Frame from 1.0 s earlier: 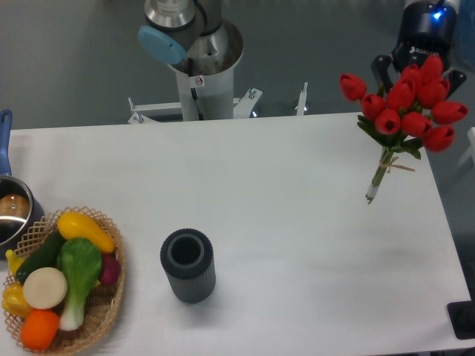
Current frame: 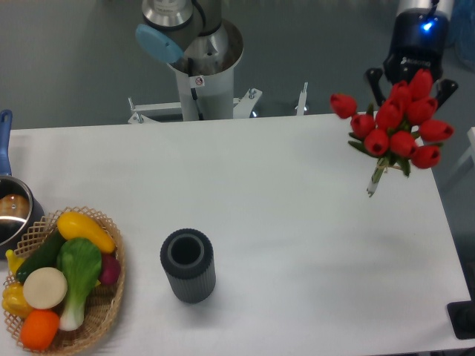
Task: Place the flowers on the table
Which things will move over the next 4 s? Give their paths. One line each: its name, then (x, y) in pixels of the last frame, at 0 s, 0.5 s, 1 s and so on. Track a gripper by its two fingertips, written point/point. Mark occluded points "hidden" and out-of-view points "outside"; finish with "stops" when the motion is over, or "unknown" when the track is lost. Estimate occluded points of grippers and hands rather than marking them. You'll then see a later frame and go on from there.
red tulip bouquet: (393, 131) (369, 154) (327, 195) (312, 212) (300, 227) (295, 230) (294, 232) stops
gripper: (405, 142)/(388, 139) (386, 155)/(370, 154) (351, 183)/(337, 181) (329, 207)/(317, 204) (316, 225)/(304, 221) (310, 230)/(299, 226) (309, 232)/(296, 227) (328, 237)/(290, 223) (365, 240)/(318, 231)

